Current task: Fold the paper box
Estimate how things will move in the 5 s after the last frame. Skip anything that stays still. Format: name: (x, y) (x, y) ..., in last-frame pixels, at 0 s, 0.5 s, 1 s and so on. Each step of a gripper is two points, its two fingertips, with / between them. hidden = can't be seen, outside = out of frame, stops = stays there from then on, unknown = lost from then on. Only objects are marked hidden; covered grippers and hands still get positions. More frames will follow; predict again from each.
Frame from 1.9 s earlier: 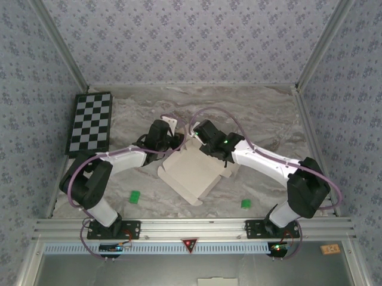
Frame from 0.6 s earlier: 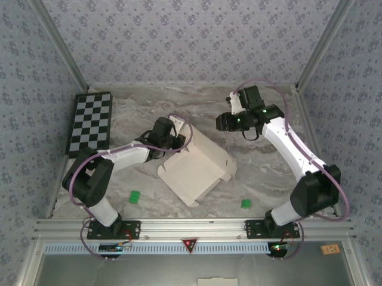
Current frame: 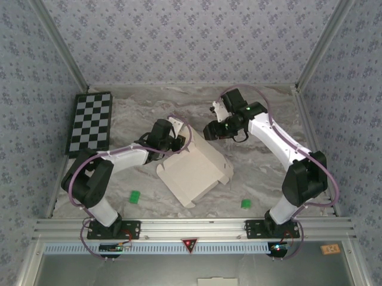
robot's left gripper: (182, 138)/(183, 139) (182, 138)/(183, 139) (181, 141)/(185, 143) (177, 144)/(184, 147) (172, 130)/(184, 134) (181, 129)/(192, 131) (186, 134)/(192, 134) (187, 134)/(191, 134) (187, 135)/(190, 134) (187, 134)/(190, 134) (184, 135)/(189, 134)
robot's right gripper: (206, 137)/(215, 136) (205, 137)/(213, 136) (202, 141)/(210, 140) (203, 143)/(210, 141) (203, 143)/(208, 142) (202, 143)/(207, 142) (201, 143)/(207, 142) (201, 143)/(206, 142) (201, 143)/(206, 142) (203, 141)/(209, 140) (202, 142)/(205, 141)

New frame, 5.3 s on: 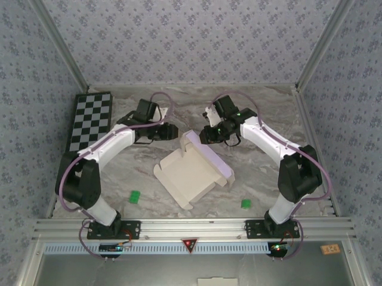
purple and beige paper box: (195, 168) (195, 168) (194, 168) (194, 167) (193, 167) (192, 166) (192, 164) (192, 162) (190, 158) (185, 151) (185, 151)
robot's left gripper: (171, 135)/(177, 134) (168, 143)/(176, 145) (177, 141)/(184, 146) (185, 142)/(189, 147) (186, 143)/(188, 144) (184, 143)/(186, 144) (184, 139)/(189, 142) (186, 139)/(187, 139) (163, 139)/(164, 139) (155, 145)/(164, 145) (145, 142)/(158, 140)
robot's right gripper: (202, 142)/(205, 141) (202, 141)/(205, 141) (201, 141)/(204, 141) (201, 141)/(204, 141) (202, 140)/(206, 140) (200, 141)/(205, 141) (199, 141)/(203, 141) (199, 138)/(203, 138) (209, 132)/(216, 132) (214, 132)/(221, 132) (214, 129)/(222, 130)

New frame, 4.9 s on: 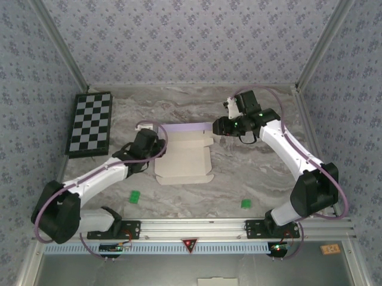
purple and beige paper box: (185, 151) (185, 151) (185, 152) (186, 152) (186, 152) (187, 151) (187, 150) (188, 149) (188, 149) (191, 149) (196, 158)
robot's left gripper: (148, 144)/(161, 143) (138, 130)/(151, 125) (153, 133)/(163, 129) (158, 135)/(166, 131) (158, 135)/(166, 131) (158, 135)/(166, 131) (158, 135)/(165, 131) (158, 135)/(165, 131) (158, 135)/(165, 131) (154, 137)/(163, 132) (158, 134)/(169, 131)
robot's right gripper: (214, 130)/(222, 131) (210, 127)/(220, 129) (204, 124)/(214, 127) (202, 125)/(211, 128) (200, 124)/(210, 128) (199, 129)/(207, 134) (199, 123)/(205, 130) (199, 120)/(204, 126) (198, 118)/(200, 121) (200, 119)/(200, 119) (196, 124)/(196, 124)

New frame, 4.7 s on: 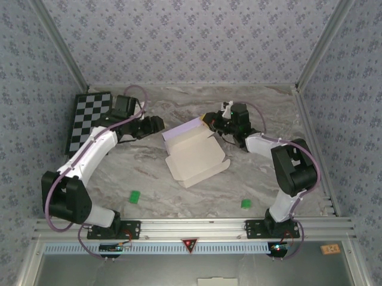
purple and beige paper box: (195, 150) (196, 163) (199, 166) (199, 166) (198, 165) (196, 163) (196, 161) (193, 161) (193, 159) stops
robot's left gripper: (152, 132)/(163, 127) (166, 142)/(178, 140) (169, 143)/(181, 142) (179, 141)/(195, 145) (177, 142)/(189, 146) (177, 142)/(189, 146) (174, 144)/(186, 147) (171, 145)/(183, 148) stops
robot's right gripper: (201, 119)/(201, 119) (190, 130)/(191, 131) (196, 129)/(202, 133) (213, 135)/(220, 139) (204, 141)/(210, 145) (202, 137)/(207, 141) (201, 135)/(207, 138) (198, 141)/(202, 145) (199, 140)/(203, 143) (195, 139)/(198, 141) (192, 133)/(195, 136)

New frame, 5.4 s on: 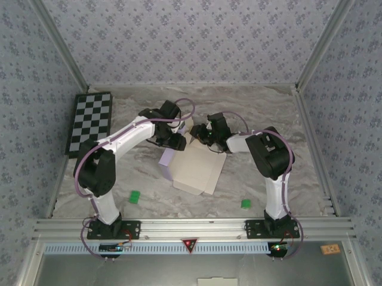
robot's right gripper: (191, 132)/(194, 135) (189, 133)/(192, 135) (187, 135)/(189, 137) (182, 141)/(186, 142) (181, 145)/(185, 146) (187, 146)/(191, 148) (205, 131)/(211, 131) (203, 131)/(208, 128) (198, 133)/(200, 132) (194, 133)/(195, 132) (194, 132)/(194, 132)

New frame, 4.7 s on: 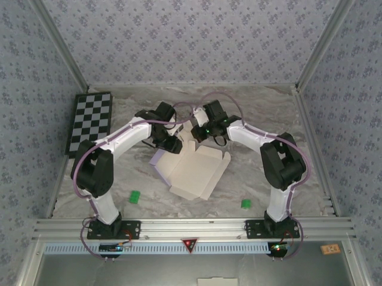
robot's left gripper: (169, 148)/(177, 151) (167, 148)/(176, 150) (168, 147)/(176, 148) (166, 146)/(174, 147) (167, 141)/(177, 144) (166, 135)/(181, 138) (164, 136)/(176, 137) (165, 138)/(173, 137) (168, 139)/(175, 137) stops
robot's right gripper: (193, 133)/(193, 133) (194, 132)/(194, 132) (194, 134)/(194, 134) (196, 140)/(196, 140) (195, 139)/(195, 139) (194, 141)/(194, 141) (193, 141)/(193, 141) (190, 142)/(190, 142) (189, 143)/(189, 143) (187, 141)/(193, 138) (202, 130)/(207, 127)

